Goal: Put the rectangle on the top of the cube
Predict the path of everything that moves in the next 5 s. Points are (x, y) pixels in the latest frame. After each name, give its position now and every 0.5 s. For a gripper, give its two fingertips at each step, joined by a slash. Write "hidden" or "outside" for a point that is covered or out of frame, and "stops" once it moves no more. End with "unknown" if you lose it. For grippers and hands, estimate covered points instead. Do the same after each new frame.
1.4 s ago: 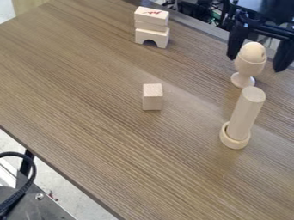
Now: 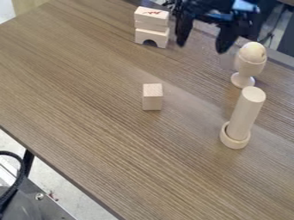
rectangular wooden block with red mark: (152, 16) (152, 16) (152, 16) (152, 16) (152, 16) (152, 16) (152, 16) (152, 14) (150, 10) (156, 4) (171, 0)
black robot gripper: (181, 46)/(220, 53) outside outside outside (159, 11)/(165, 0) (156, 13)/(162, 0) (152, 19)/(159, 4) (151, 21)/(157, 8) (150, 19)/(153, 8) outside outside

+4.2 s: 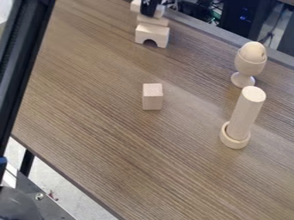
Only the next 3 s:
rectangular wooden block with red mark: (147, 7) (162, 3) (171, 12) (168, 42) (160, 69) (152, 80) (144, 90)
black robot gripper: (147, 16)/(151, 5) outside outside (165, 54)/(173, 40) (157, 81)/(165, 66) (149, 90)/(157, 75) (141, 99)/(148, 85)

